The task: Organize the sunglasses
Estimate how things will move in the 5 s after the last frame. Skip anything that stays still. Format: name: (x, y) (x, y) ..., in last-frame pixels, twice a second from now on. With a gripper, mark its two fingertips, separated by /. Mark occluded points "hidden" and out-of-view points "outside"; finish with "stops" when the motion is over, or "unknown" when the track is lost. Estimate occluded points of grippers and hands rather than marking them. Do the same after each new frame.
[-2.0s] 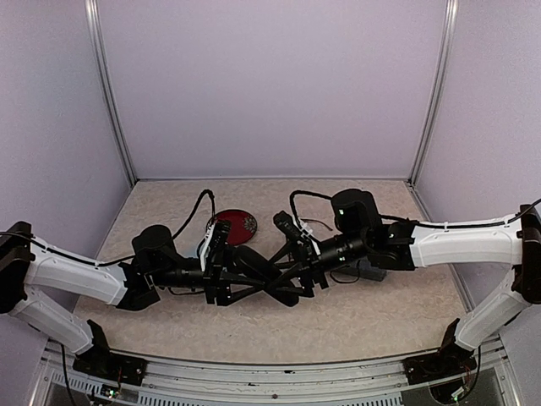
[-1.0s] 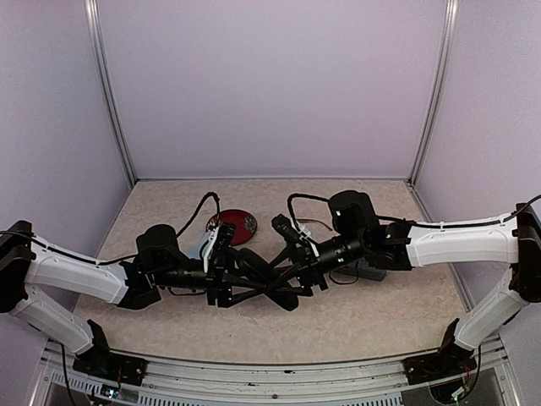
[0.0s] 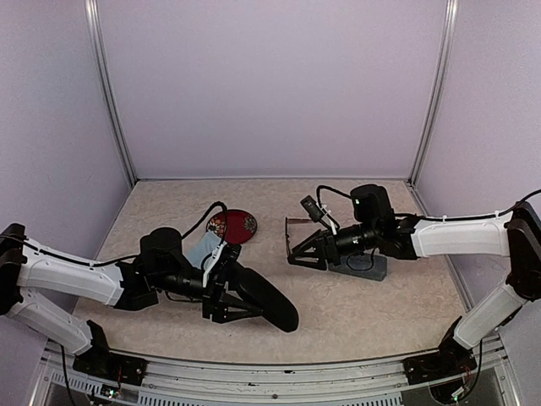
black glasses case with beige lining: (265, 299) (265, 286) (268, 277) (271, 280) (273, 283) (274, 283) (276, 284) (279, 286) (279, 285) (279, 282) (284, 279)
robot's left gripper: (265, 286)/(260, 310) (259, 269)/(259, 289) (264, 267)/(265, 284) (267, 271)/(268, 292) (269, 274)/(269, 295) (268, 276)/(269, 297) (268, 280)/(268, 301) (269, 286)/(268, 304) (269, 286)/(269, 303) (268, 284)/(268, 300) (262, 275)/(265, 295)
robot's right gripper: (288, 262)/(292, 254) (287, 273)/(293, 250) (271, 297)/(276, 264) (274, 297)/(278, 270) (281, 294)/(284, 272) (287, 289)/(292, 269) (292, 282)/(297, 264) (294, 277)/(298, 261) (287, 279)/(289, 272) (288, 272)/(289, 269) (294, 269)/(295, 266)

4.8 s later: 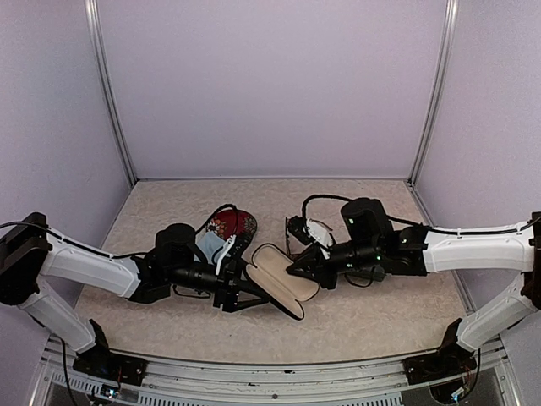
black glasses case with beige lining: (281, 281) (289, 275) (260, 277) (251, 285) (249, 288) (250, 284) stops
robot's left gripper: (267, 281)/(268, 298) (245, 267)/(252, 287) (178, 228)/(201, 225) (163, 231)/(186, 224) (166, 238)/(191, 231) (170, 242)/(195, 236) (176, 248)/(201, 243) (179, 246)/(198, 242) (179, 252)/(194, 249) (184, 254)/(196, 253) (187, 256)/(190, 255)
robot's right gripper: (289, 269)/(290, 266) (297, 264)/(299, 261) (266, 264)/(267, 261) (251, 273)/(251, 270) (251, 278)/(252, 269) (250, 281)/(253, 265) (255, 277)/(261, 258) (272, 277)/(281, 261) (274, 282)/(282, 266) stops

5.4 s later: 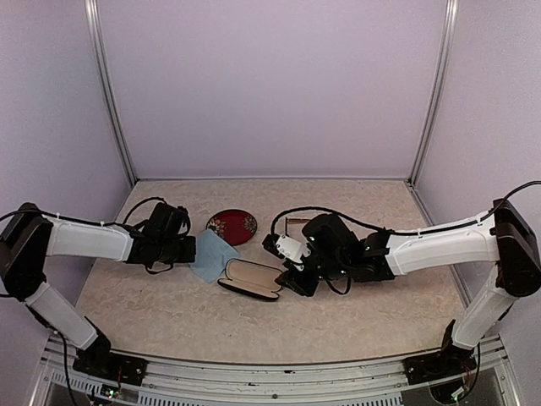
light blue cleaning cloth: (212, 256) (234, 258) (294, 291) (307, 332) (306, 335) (309, 334) (313, 333) (303, 334) stops
robot's left gripper: (190, 250)/(190, 250) (218, 225)/(219, 225) (327, 285)/(327, 285) (287, 314)/(288, 314) (280, 324)/(281, 324) (286, 321)/(286, 321) (303, 333)/(303, 333) (285, 315)/(285, 315) (289, 319)/(289, 319) (285, 328)/(285, 328) (285, 328)/(286, 328)
robot's right gripper: (277, 281)/(285, 266) (293, 250)/(305, 238) (343, 218)/(357, 212) (338, 262)/(350, 257) (321, 299)/(333, 293) (316, 300)/(326, 296) (322, 285)/(333, 281) (324, 297)/(333, 293) (322, 317)/(327, 312) (316, 334)/(321, 329) (318, 342)/(323, 337)

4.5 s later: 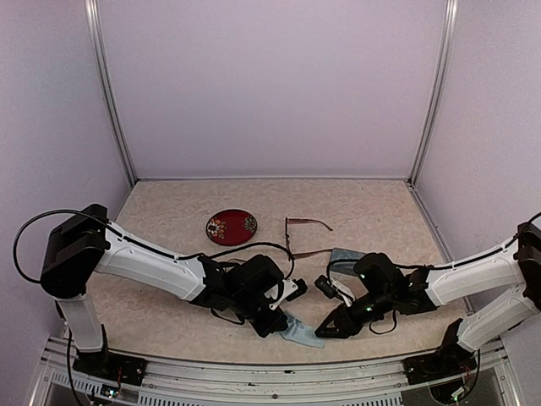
light blue cleaning cloth: (301, 332) (301, 332) (301, 332) (302, 330) (310, 320) (310, 322) (299, 338) (294, 344) (289, 347) (313, 329) (311, 339)
robot's left gripper: (285, 328)/(285, 328) (285, 328)/(286, 328) (285, 328)/(286, 328) (288, 326)/(288, 326) (292, 312)/(292, 312) (301, 306)/(301, 306) (306, 320)/(306, 320) (285, 318)/(286, 318) (259, 347)/(259, 347) (315, 314)/(315, 314) (276, 335)/(276, 335)
robot's right gripper: (316, 335)/(321, 330) (317, 342)/(322, 337) (318, 340)/(320, 339) (321, 332)/(322, 331) (329, 303)/(329, 303) (334, 290)/(334, 290) (338, 304)/(338, 304) (333, 305)/(335, 303) (312, 318)/(318, 313) (324, 284)/(331, 281) (337, 288)/(345, 286)

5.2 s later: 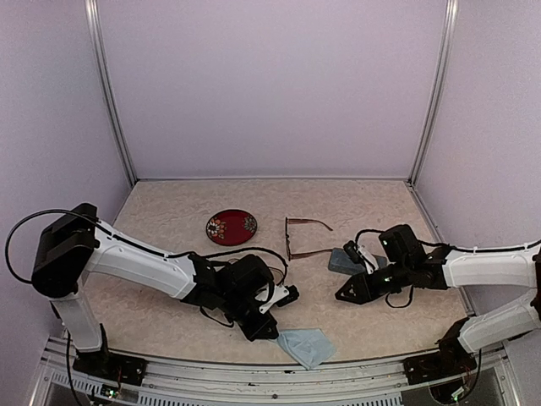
robot's left gripper: (276, 336)/(276, 337) (278, 337)/(278, 338) (278, 338)/(278, 338) (277, 338)/(277, 338) (277, 338)/(277, 338) (277, 338)/(277, 338) (277, 338)/(278, 338) (282, 333)/(283, 333) stops
robot's right gripper: (336, 296)/(343, 294) (312, 337)/(318, 332) (304, 358)/(310, 353) (301, 358)/(306, 353) (304, 352)/(309, 347) (305, 358)/(307, 355) (309, 350)/(309, 350) (315, 334)/(315, 333) (322, 337)/(322, 337) stops

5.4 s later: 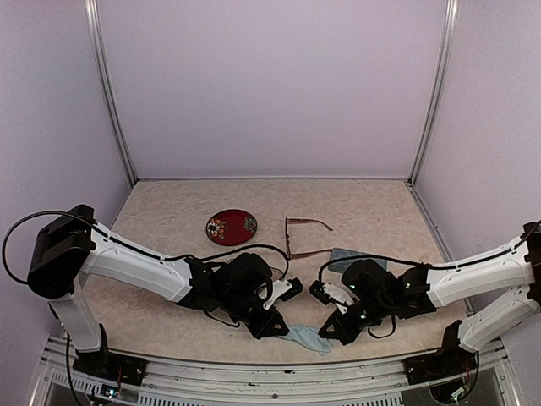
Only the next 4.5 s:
light blue cleaning cloth: (308, 338) (308, 338) (308, 338) (308, 338) (308, 338) (305, 338) (311, 332) (323, 324) (316, 307) (312, 300)
robot's left gripper: (286, 333)/(286, 333) (286, 333)/(287, 333) (286, 333)/(287, 333) (286, 333)/(287, 333) (287, 332)/(287, 332) (289, 331)/(289, 331) (297, 315)/(297, 316) (325, 304)/(325, 304) (310, 278)/(311, 279) (303, 267)/(313, 271)
robot's right gripper: (321, 334)/(321, 334) (321, 338)/(324, 335) (321, 338)/(322, 337) (321, 336)/(322, 336) (324, 330)/(324, 330) (322, 328)/(326, 325) (326, 319)/(330, 316) (339, 306)/(344, 304) (346, 302)/(351, 300) (332, 317)/(340, 312)

